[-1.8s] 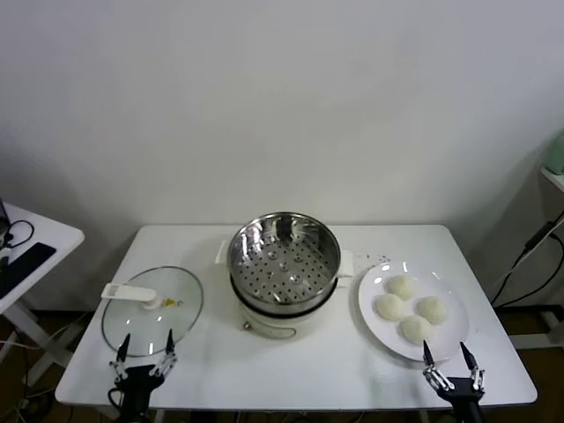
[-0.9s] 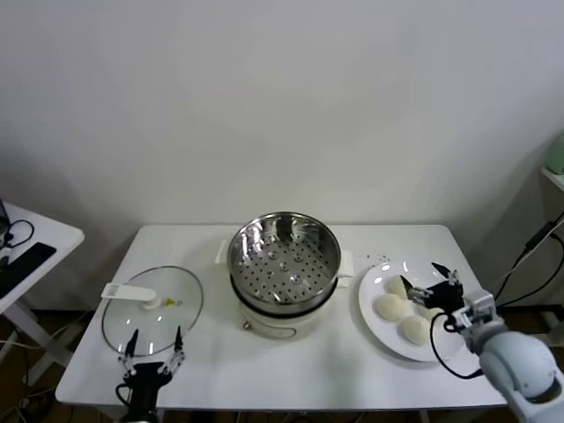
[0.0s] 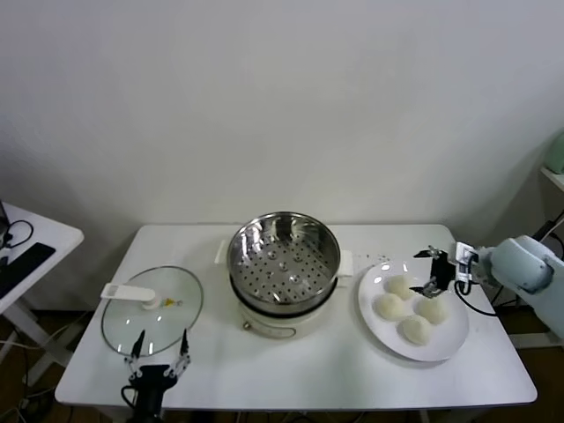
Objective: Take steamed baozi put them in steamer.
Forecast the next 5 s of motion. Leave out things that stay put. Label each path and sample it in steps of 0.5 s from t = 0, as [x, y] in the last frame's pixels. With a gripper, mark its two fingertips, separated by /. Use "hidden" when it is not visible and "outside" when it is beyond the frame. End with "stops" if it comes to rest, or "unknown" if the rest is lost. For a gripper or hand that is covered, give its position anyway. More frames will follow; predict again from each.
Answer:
white baozi: [401, 286] [401, 286] [401, 286] [401, 286] [400, 286] [398, 284] [395, 259] [365, 237] [316, 226] [294, 226] [289, 234]
robot's left gripper: [139, 333]/[180, 332] [137, 336]/[178, 335] [132, 340]/[173, 339] [131, 341]/[172, 341] [133, 343]/[174, 343] [132, 343]/[173, 343] [132, 345]/[172, 345] [137, 345]/[177, 346] stops
robot's right gripper: [410, 264]/[407, 296] [405, 265]/[411, 295] [408, 269]/[417, 297] [406, 275]/[416, 303] [401, 274]/[410, 301] [400, 274]/[407, 296] [396, 246]/[406, 268] [351, 204]/[367, 226] [293, 210]/[318, 225] [275, 227]/[300, 237] [275, 235]/[300, 243]

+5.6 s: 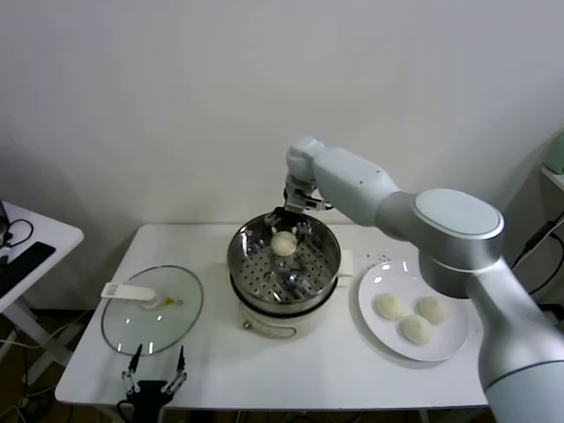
white baozi: [389, 307] [389, 307] [389, 307] [389, 307] [389, 307] [389, 307] [389, 305] [389, 298] [380, 267] [332, 234] [300, 238]
robot's right gripper: [271, 233]/[301, 242] [288, 212]/[317, 225] [344, 204]/[367, 228] [385, 249]/[399, 278] [391, 280]/[401, 310] [391, 291]/[399, 321] [390, 296]/[397, 323] [390, 290]/[396, 315] [381, 256]/[390, 282] [332, 217]/[339, 245] [282, 222]/[287, 249]

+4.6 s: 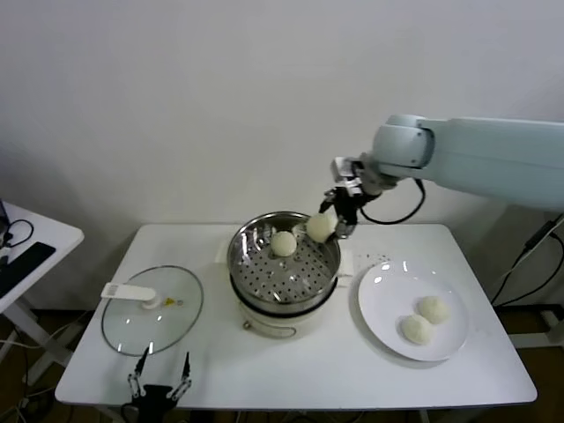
white baozi: [321, 227] [295, 240] [270, 253] [260, 259] stops
white baozi: [417, 330] [417, 330] [417, 330] [417, 330] [417, 330] [417, 330] [417, 330] [417, 330] [417, 330] [416, 329] [408, 304]
robot's right gripper: [319, 214]/[325, 243] [275, 224]/[280, 251] [261, 242]/[266, 267] [261, 245]/[267, 271] [261, 241]/[269, 271] [308, 234]/[319, 264] [377, 263]/[391, 294] [411, 297]/[423, 329] [419, 313]/[431, 346] [414, 318]/[424, 347] [412, 306]/[422, 333]

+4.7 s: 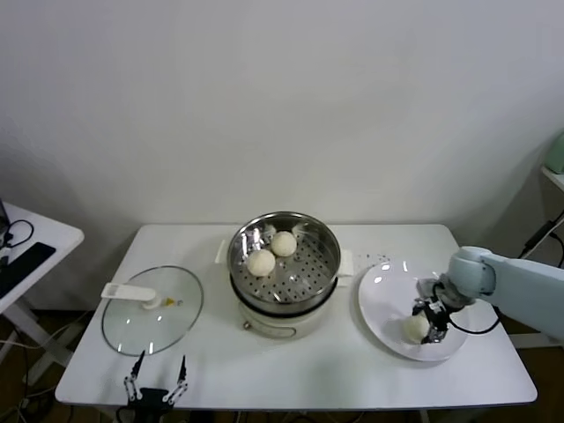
white baozi: [416, 329] [403, 287] [365, 265] [311, 256] [297, 277] [288, 289] stops
robot's left gripper: [140, 352]/[179, 357] [143, 353]/[182, 358] [143, 355]/[181, 360] [144, 355]/[182, 360] [144, 354]/[182, 359] [143, 354]/[182, 360] [144, 355]/[182, 360] [143, 355]/[181, 360] [142, 356]/[181, 361] [142, 360]/[180, 366] [142, 362]/[180, 369]
robot's right gripper: [414, 319]/[423, 345] [405, 285]/[418, 310] [356, 233]/[378, 257] [299, 250]/[329, 264] [282, 277]/[311, 286] [274, 285]/[302, 293] [280, 265]/[313, 277] [329, 228]/[357, 251] [393, 248]/[410, 278] [426, 278]/[441, 308] [435, 294]/[449, 325]

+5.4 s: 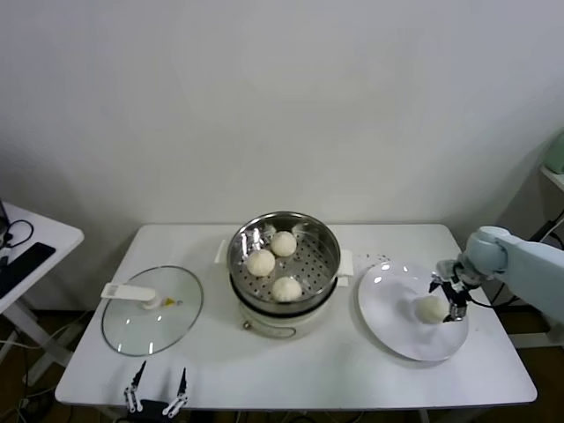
white baozi: [432, 309] [420, 288] [409, 266] [383, 241] [342, 234] [319, 246] [314, 258] stops
robot's right gripper: [432, 295]/[445, 325] [430, 298]/[441, 323] [422, 278]/[432, 302] [384, 230]/[395, 255] [340, 221]/[351, 248] [317, 233]/[327, 259] [313, 246]/[322, 271] [313, 239]/[324, 268] [324, 204]/[331, 236] [318, 169]/[304, 201] [344, 183]/[317, 207]

